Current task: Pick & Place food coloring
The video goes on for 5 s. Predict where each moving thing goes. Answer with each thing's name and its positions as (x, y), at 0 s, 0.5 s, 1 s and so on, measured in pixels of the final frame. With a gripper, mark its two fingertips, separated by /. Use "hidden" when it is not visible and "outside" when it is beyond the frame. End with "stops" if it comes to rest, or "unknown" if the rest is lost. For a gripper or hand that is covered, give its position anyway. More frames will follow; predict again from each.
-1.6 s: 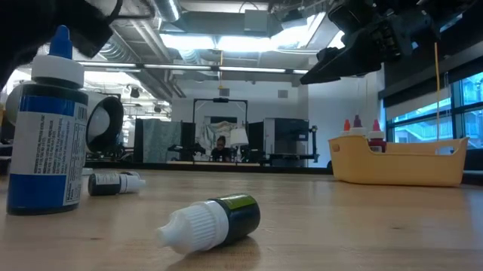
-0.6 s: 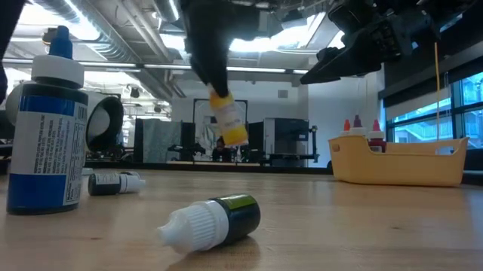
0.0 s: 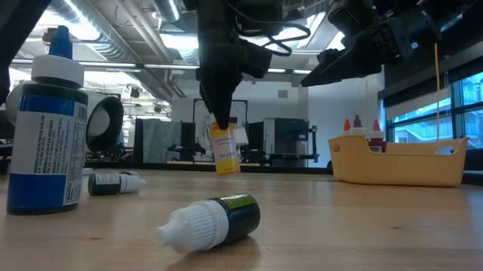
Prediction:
robot's left gripper: (221, 131)/(223, 130) (219, 134)/(222, 132) (219, 134)/(222, 132) (219, 134)/(222, 131) (242, 81)/(242, 72) (240, 33)/(237, 18) (231, 45)/(229, 31) (225, 8)/outside (224, 4)/outside (223, 8)/outside (223, 8)/outside
robot's right gripper: (317, 80)/(302, 85) (318, 81)/(302, 86) (318, 81)/(302, 86) (318, 81)/(302, 86) (319, 83)/(304, 89) (314, 73)/(301, 84) (268, 63)/(259, 75) (222, 103)/(217, 108) (217, 122)/(214, 125) stops

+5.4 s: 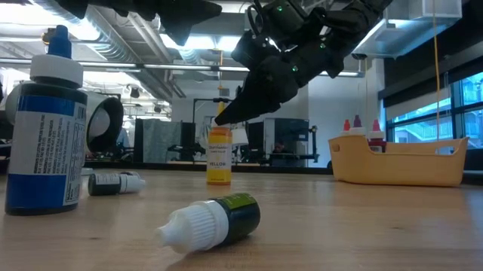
yellow food coloring bottle: (220, 146) (229, 138) (306, 117) (384, 96) (383, 136) (377, 142) (376, 142) (376, 148) (374, 150) (370, 151) (370, 151)
pink-tipped food coloring bottle: (377, 151) (377, 151) (377, 151) (377, 151) (377, 151) hidden (381, 151) (385, 151) stops
robot's left gripper: (222, 10)/outside (221, 14)/outside (221, 14)/outside (222, 14)/outside (224, 23)/(218, 6) stops
robot's right gripper: (216, 122)/(215, 124) (226, 114)/(224, 116) (303, 51)/(299, 58) (379, 79)/(378, 84) (378, 118)/(380, 119) (373, 127)/(375, 128) (367, 117)/(371, 117) (370, 130)/(374, 130) (369, 131)/(373, 131) (355, 96)/(358, 98) (354, 85)/(353, 89)

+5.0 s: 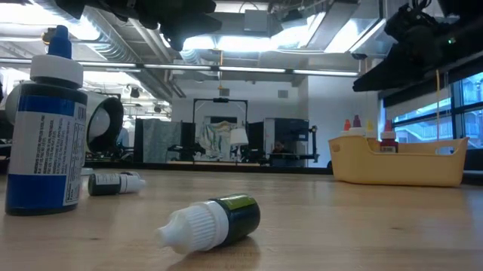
small red dropper bottle: (120, 178) (120, 178) (120, 178) (120, 178) (120, 178) (120, 178) (129, 170) (172, 131) (215, 92) (249, 59) (246, 64)
robot's left gripper: (223, 26)/(217, 9) (227, 5)/outside (196, 78)/(185, 65) (170, 118)/(140, 116) (154, 170)/(115, 176) (146, 189)/(107, 197) (138, 191)/(118, 194) (160, 183)/(153, 185) (247, 96)/(248, 93) (262, 61)/(261, 53) (259, 68)/(258, 58)
robot's right gripper: (354, 85)/(353, 89) (351, 84)/(351, 88) (351, 84)/(351, 89) (351, 84)/(351, 89) (351, 84)/(351, 89) (352, 85)/(351, 89) (352, 86)/(351, 90) (352, 86)/(351, 90) (344, 65)/(344, 72) (330, 21)/(319, 27) (279, 44)/(265, 44)

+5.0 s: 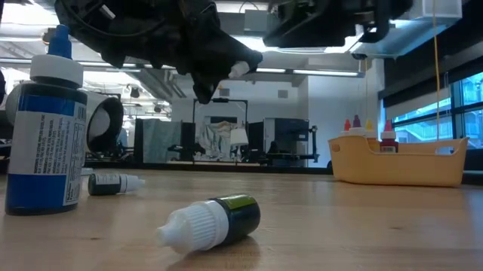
small red dropper bottle: (246, 64) (244, 63) (244, 63) (248, 66) (288, 77) (350, 90) (383, 92) (418, 107) (434, 138) (431, 148) (434, 149)
robot's left gripper: (259, 68)/(258, 58) (258, 66)/(256, 56) (258, 65)/(256, 54) (259, 67)/(257, 54) (257, 67)/(255, 47) (252, 80)/(251, 61) (252, 80)/(251, 61) (252, 81)/(250, 62) (252, 81)/(250, 63) (252, 82)/(249, 64) (250, 86)/(248, 68)
robot's right gripper: (279, 44)/(265, 44) (263, 61)/(247, 58) (255, 57)/(249, 55) (256, 59)/(250, 57) (281, 80)/(274, 79) (380, 99)/(375, 100) (380, 86)/(377, 87) (430, 107)/(429, 107) (438, 137)/(438, 136) (432, 142)/(434, 141) (439, 144)/(440, 143)

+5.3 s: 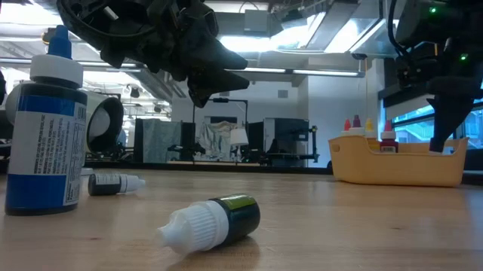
large blue food coloring bottle: (49, 128) (49, 128) (49, 128) (49, 128) (49, 128) (49, 128) (50, 128) (53, 127) (62, 126) (68, 126) (68, 126)
robot's left gripper: (250, 86)/(248, 68) (250, 86)/(248, 68) (247, 86)/(244, 68) (239, 96)/(235, 77) (237, 98)/(228, 72) (193, 122)/(190, 103) (139, 134)/(133, 120) (114, 187)/(103, 187) (112, 190)/(92, 188) (115, 190)/(108, 193) (122, 192)/(117, 194)
robot's right gripper: (439, 144)/(440, 143) (434, 143)/(436, 143) (433, 143)/(435, 143) (432, 142)/(434, 142) (431, 143)/(434, 142) (427, 141)/(430, 142) (418, 139)/(421, 139) (418, 139)/(421, 139) stops

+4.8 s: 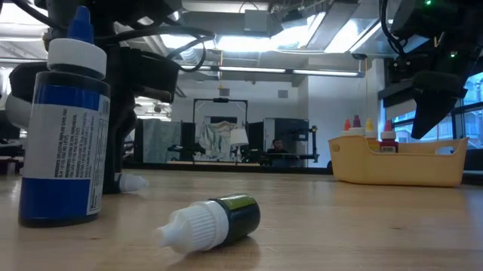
small dark bottle with white label: (118, 183) (155, 166) (246, 103) (292, 64) (295, 56) (296, 55) (299, 52) (308, 62) (363, 98) hidden hidden
robot's left gripper: (118, 192)/(112, 195) (140, 178)/(139, 179) (257, 122)/(259, 118) (296, 73)/(299, 66) (296, 73)/(299, 64) (296, 73)/(299, 65) (301, 65)/(303, 57) (300, 67)/(303, 57) (295, 77)/(302, 61) (294, 79)/(301, 62) (292, 79)/(296, 59)
robot's right gripper: (415, 138)/(417, 138) (403, 121)/(406, 123) (347, 57)/(342, 66) (339, 28)/(324, 38) (307, 53)/(293, 60) (313, 44)/(295, 53) (306, 45)/(293, 51) (302, 52)/(297, 55) (357, 95)/(355, 97) (418, 132)/(419, 132) (432, 152)/(433, 151)

